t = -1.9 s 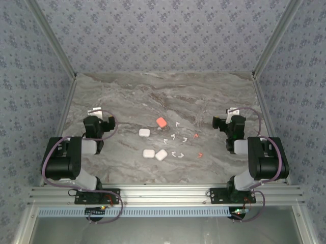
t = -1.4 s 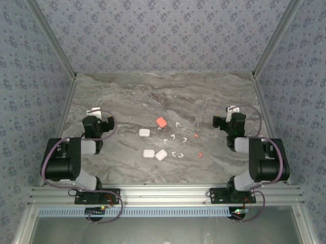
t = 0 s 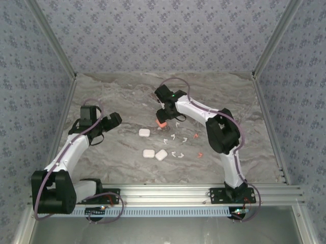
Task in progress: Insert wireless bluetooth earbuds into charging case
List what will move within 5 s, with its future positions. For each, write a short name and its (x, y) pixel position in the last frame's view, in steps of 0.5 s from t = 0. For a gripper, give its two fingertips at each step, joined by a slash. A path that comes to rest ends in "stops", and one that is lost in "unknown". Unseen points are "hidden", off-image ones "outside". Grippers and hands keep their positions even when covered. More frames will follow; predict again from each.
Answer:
orange charging case: (161, 123) (162, 123) (162, 124) hidden (172, 109) (174, 108) (175, 109) (175, 109) (176, 109) (170, 106) (170, 103)
robot's left gripper: (104, 125)/(118, 118) (104, 126)/(119, 118) (104, 126)/(119, 118) (107, 122)/(121, 115) (134, 109)/(143, 106) (160, 107)/(167, 107) (171, 109)/(175, 109) (174, 111)/(177, 111) (175, 110)/(176, 110) (165, 107)/(166, 107) (167, 103)/(168, 105)
robot's right gripper: (162, 120)/(173, 114) (157, 125)/(166, 120) (158, 126)/(165, 122) (165, 124)/(171, 121) (172, 113)/(177, 108) (175, 113)/(180, 107) (175, 116)/(180, 109) (174, 116)/(179, 109) (174, 117)/(181, 109) (183, 114)/(194, 104) (177, 107)/(185, 99)

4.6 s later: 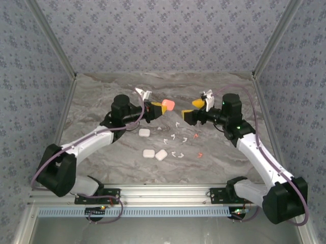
orange charging case: (168, 105) (170, 103) (170, 102) (171, 101) (168, 103) (167, 106) (169, 106) (169, 107) (169, 107) (169, 108) (174, 109)
robot's left gripper: (165, 105)/(166, 106) (167, 103)/(168, 104) (167, 101)/(168, 103) (167, 102)/(168, 104) (161, 105)/(162, 106) (164, 109)/(165, 111) (165, 108)/(166, 111) (165, 109)/(166, 112) (165, 109)/(166, 112) (165, 109)/(166, 112) (171, 113)/(172, 115)
robot's right gripper: (182, 113)/(192, 104) (177, 105)/(184, 97) (176, 102)/(182, 95) (178, 97)/(184, 91) (192, 101)/(201, 98) (199, 134)/(206, 134) (195, 133)/(200, 133) (194, 134)/(198, 134) (193, 136)/(197, 135) (195, 135)/(197, 135) (195, 111)/(198, 110)

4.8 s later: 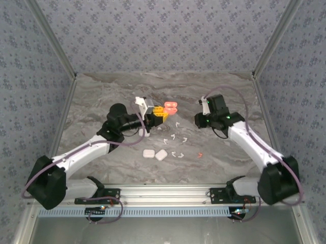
orange charging case: (170, 108) (179, 110) (180, 110) (180, 110) (180, 110) (180, 110) (180, 109) (174, 105) stops
orange earbud: hidden (187, 112) (182, 108) (180, 109) (179, 109) (178, 109) (178, 108) (172, 106) stops
robot's left gripper: (167, 110)/(168, 112) (176, 111)/(177, 113) (177, 111)/(178, 113) (178, 112)/(178, 114) (178, 112)/(178, 114) (178, 111)/(178, 113) (178, 111)/(178, 113) (171, 107)/(172, 109) stops
robot's right gripper: (196, 120)/(198, 119) (188, 111)/(191, 109) (183, 107)/(185, 105) (180, 107)/(182, 105) (179, 108)/(181, 106) (178, 109)/(180, 107) (183, 105)/(191, 100) (205, 121)/(213, 122) (202, 154)/(210, 156) (198, 154)/(205, 155) (198, 154)/(202, 155)

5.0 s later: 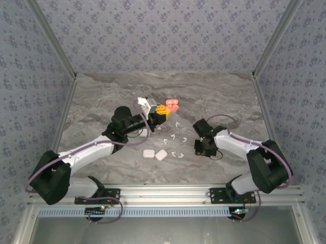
orange charging case: (172, 106) (172, 106) (176, 108) (179, 110) stops
orange earbud: (170, 106) (170, 107) (174, 109) (177, 110) (177, 109) stops
orange earbud: (200, 155) hidden hidden hidden hidden (183, 107) stops
robot's left gripper: (169, 108)/(170, 110) (168, 108)/(169, 110) (172, 111)/(173, 113) (177, 111)/(178, 113) stops
robot's right gripper: (198, 154)/(202, 155) (198, 141)/(202, 142) (195, 109)/(197, 108) (186, 104)/(188, 103) (184, 106)/(186, 104) (184, 107)/(185, 105) (184, 108)/(185, 106) (185, 108)/(186, 106) (184, 109)/(186, 107) (183, 111)/(186, 106) (186, 103)/(194, 96)

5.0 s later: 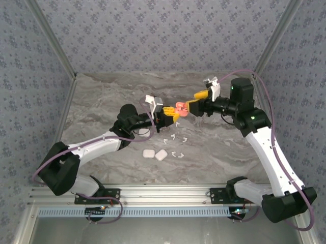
orange charging case: (181, 109) (182, 109) (182, 109) (181, 111) (164, 99) (149, 103) (149, 109) (150, 110) (150, 110) (150, 110) hidden
robot's left gripper: (179, 111)/(179, 113) (179, 111)/(179, 113) (179, 111)/(179, 112) (179, 110)/(180, 112) (164, 101)/(166, 102) (148, 102)/(149, 102) (148, 109)/(150, 108) (146, 110)/(152, 107) (139, 108)/(151, 104) (114, 107)/(130, 103) (99, 115)/(116, 110)
robot's right gripper: (186, 104)/(194, 96) (179, 112)/(188, 104) (176, 114)/(183, 106) (179, 115)/(187, 106) (202, 106)/(217, 103) (207, 109)/(222, 110) (208, 110)/(222, 111) (207, 112)/(222, 114) (205, 111)/(220, 113) (184, 124)/(200, 116) (161, 139)/(167, 122)

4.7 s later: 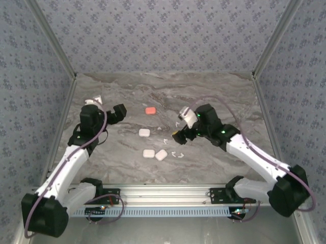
white charging case: (144, 133) (144, 133) (144, 133) (144, 133) (151, 125) (163, 112) (168, 108) (170, 107) stops
robot's left gripper: (106, 109)/(122, 105) (98, 119)/(115, 113) (95, 121)/(112, 114) (95, 121)/(112, 114) (99, 121)/(115, 116) (125, 105)/(137, 102) (157, 101)/(165, 102) (167, 105)/(171, 106) stops
robot's right gripper: (174, 134)/(185, 120) (153, 141)/(157, 125) (144, 141)/(146, 127) (145, 140)/(146, 131) (149, 134)/(150, 128) (165, 116)/(168, 109) (169, 113)/(172, 105) (171, 111)/(174, 103) (171, 111)/(174, 103) (170, 112)/(174, 102) (180, 110)/(189, 96)

